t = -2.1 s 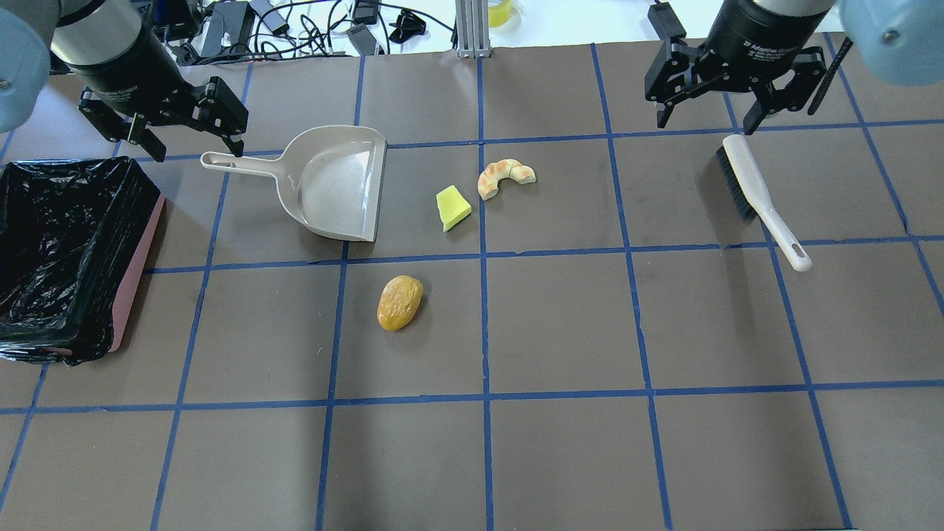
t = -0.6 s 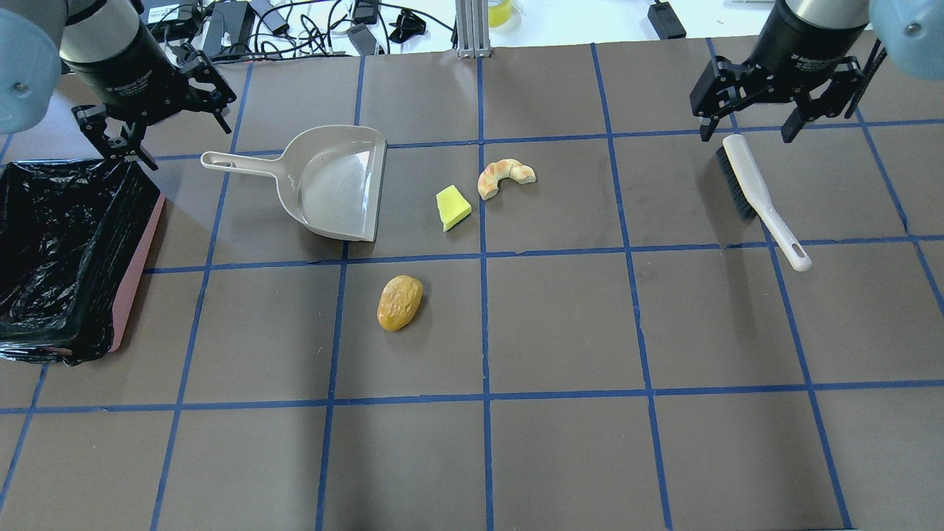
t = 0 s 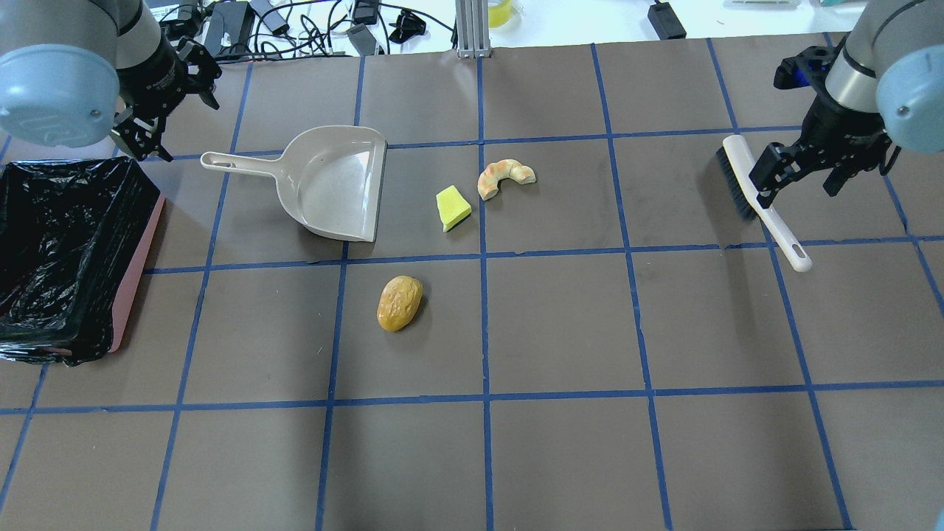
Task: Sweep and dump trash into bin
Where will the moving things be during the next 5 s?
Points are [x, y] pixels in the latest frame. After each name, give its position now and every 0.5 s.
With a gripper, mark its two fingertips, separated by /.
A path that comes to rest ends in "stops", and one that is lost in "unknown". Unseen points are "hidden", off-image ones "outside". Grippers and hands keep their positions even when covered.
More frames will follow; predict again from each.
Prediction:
beige dustpan: [322, 180] [322, 180] [322, 180] [322, 180] [321, 180] [319, 170] [323, 165] [338, 172] [339, 188] [343, 185] [349, 182]
white hand brush with black bristles: [758, 195] [758, 195] [758, 195] [758, 195] [758, 195] [755, 196] [756, 190] [761, 173] [722, 166] [651, 177] [609, 190]
robot's left gripper: [170, 155]/[212, 108] [207, 155]/[229, 108] [232, 164]/[248, 121] [236, 171]/[251, 129] [240, 178]/[254, 139] [249, 172]/[254, 157] [244, 148]/[247, 132] [269, 164]/[273, 149] [261, 178]/[266, 164] [273, 179]/[276, 164] [277, 178]/[280, 163]
robot's right gripper: [763, 203]/[825, 192] [769, 233]/[823, 214] [771, 246]/[821, 230] [775, 260]/[817, 247] [776, 264]/[815, 253] [783, 265]/[804, 259] [787, 263]/[803, 259] [798, 241]/[815, 237] [743, 232]/[762, 230] [651, 247]/[670, 247] [612, 257]/[630, 258]

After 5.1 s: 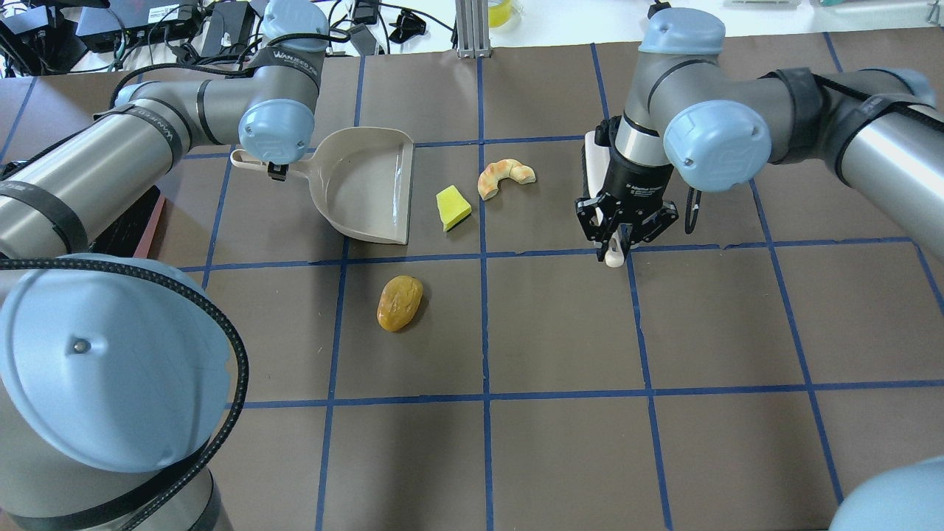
white hand brush with black bristles: [602, 192] [539, 196] [475, 198] [431, 192] [419, 176] [433, 189] [446, 202] [436, 194] [420, 180] [436, 174] [514, 172]
yellow sponge piece: [453, 208] [446, 212] [436, 218] [415, 216] [419, 209] [418, 197] [418, 185] [407, 179] [394, 175] [388, 175] [395, 173]
croissant: [504, 177] [481, 178] [447, 180] [400, 185] [388, 186] [389, 184] [391, 183] [379, 182] [364, 182] stops
robot's right gripper: [601, 259]/[619, 259] [540, 261]/[556, 261] [475, 264]/[490, 265] [413, 254]/[427, 259] [396, 224]/[410, 232] [463, 225]/[478, 232] [440, 264]/[455, 268] [387, 256]/[401, 263] [378, 232]/[392, 241] [410, 230]/[426, 236] [493, 235]/[510, 239]

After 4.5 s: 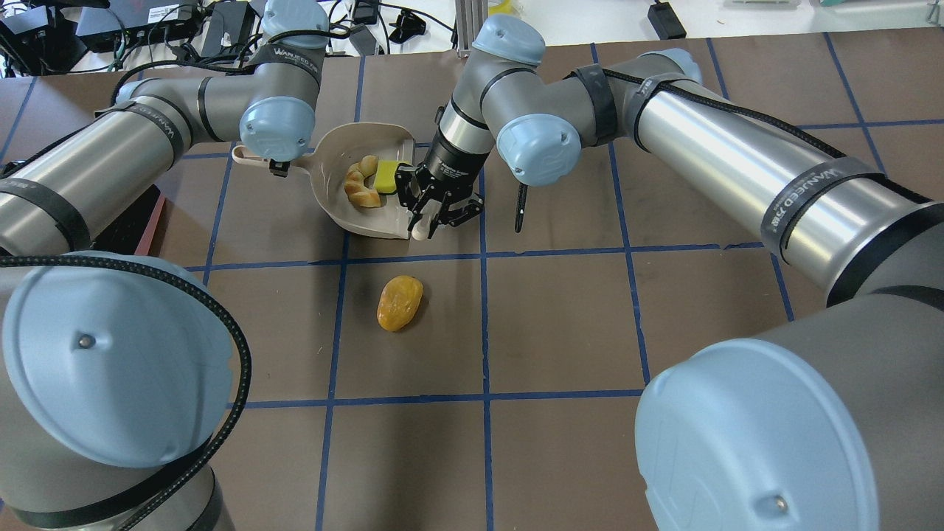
beige dustpan: [351, 177] [355, 176] [332, 201] [315, 230] [312, 260] [308, 290] [306, 299] [306, 296] [305, 272] [301, 213] [178, 179]
white hand brush with black bristles: [437, 174] [518, 171] [544, 223] [532, 266] [483, 291] [434, 315] [377, 304] [383, 287] [440, 261] [550, 214] [676, 165]
yellow sponge piece: [388, 176] [396, 173] [373, 198] [357, 226] [355, 253] [352, 281] [325, 277] [315, 270] [313, 247] [310, 188] [193, 156]
croissant: [361, 181] [367, 180] [343, 205] [327, 235] [324, 264] [322, 293] [306, 298] [306, 295] [309, 272] [307, 215] [189, 183]
yellow-brown potato: [400, 302] [400, 302] [400, 302] [399, 302] [396, 302] [393, 301] [358, 270] [348, 258] [349, 233] [347, 169] [234, 135]
robot's left gripper: [279, 173]/[282, 159] [284, 172]/[287, 157] [254, 191]/[258, 177] [234, 234]/[239, 218] [226, 291]/[230, 273] [228, 313]/[230, 294] [228, 311]/[229, 293] [227, 308]/[228, 290] [229, 291]/[230, 272] [214, 228]/[216, 209] [83, 188]/[88, 168]
robot's right gripper: [413, 230]/[428, 237] [498, 236]/[515, 240] [538, 288]/[557, 291] [517, 357]/[536, 361] [465, 424]/[483, 430] [407, 420]/[424, 426] [340, 362]/[357, 368] [347, 348]/[365, 353] [430, 331]/[448, 332] [563, 295]/[582, 292] [693, 244]/[713, 243]

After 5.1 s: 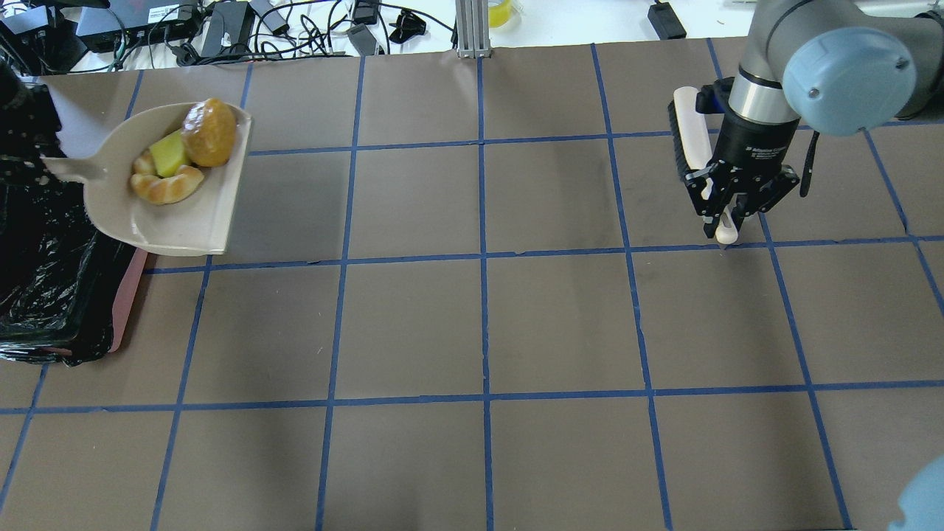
beige dustpan: [152, 176] [20, 202] [1, 191] [0, 177] [0, 176] [0, 171] [29, 157] [74, 138] [137, 133] [229, 148] [313, 163]
white hand brush with black bristles: [698, 156] [745, 149] [756, 158] [761, 170] [760, 176] stops
yellow sponge piece: [168, 153] [21, 173] hidden hidden [48, 203] [81, 223] [89, 222] stops
croissant: [164, 180] [19, 203] hidden hidden [23, 222] [56, 274] [68, 291] [68, 291] [68, 291] hidden hidden
yellow-brown potato: [209, 133] [58, 160] [28, 154] [23, 147] [74, 212] hidden hidden hidden hidden hidden hidden
robot's left gripper: [49, 186]/[56, 167] outside outside outside outside outside outside outside [79, 117]/[88, 97] [201, 156]/[206, 139] [246, 168]/[249, 153]
robot's right gripper: [708, 237]/[727, 236] [760, 223]/[778, 222] [784, 232]/[802, 230] [781, 240]/[798, 238] [780, 243]/[798, 241] [778, 236]/[824, 230] [815, 182]/[887, 172] [846, 134]/[935, 128] [735, 114]/[823, 118] [659, 116]/[744, 124] [650, 117]/[732, 126]

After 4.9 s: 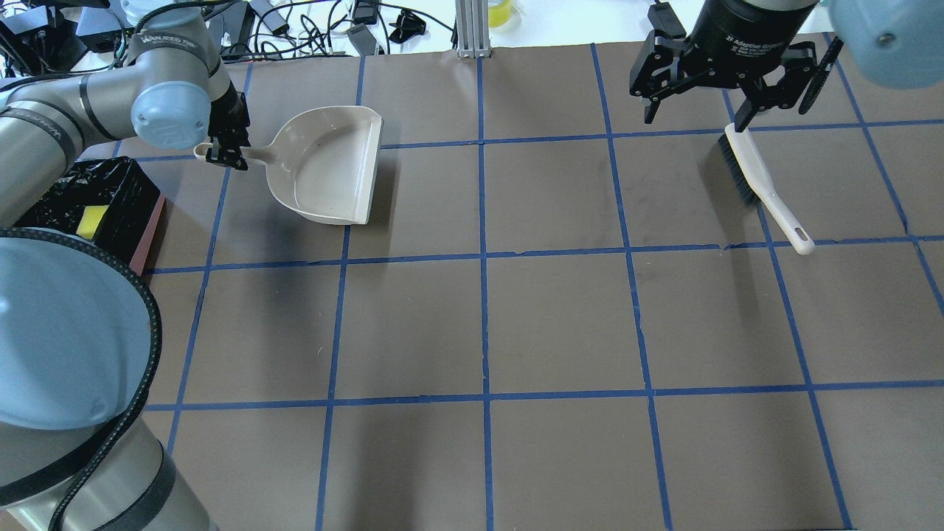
beige dustpan: [311, 162] [323, 171] [335, 179] [335, 178] [330, 180] stops
robot's left gripper: [242, 167]/[246, 152] [259, 170]/[263, 156] [267, 178]/[271, 164] [264, 175]/[269, 161] [260, 175]/[265, 160] [259, 173]/[264, 158] [255, 170]/[262, 151] [239, 165]/[254, 143] [179, 143]/[231, 119] [212, 152]/[279, 131] [214, 177]/[287, 165]

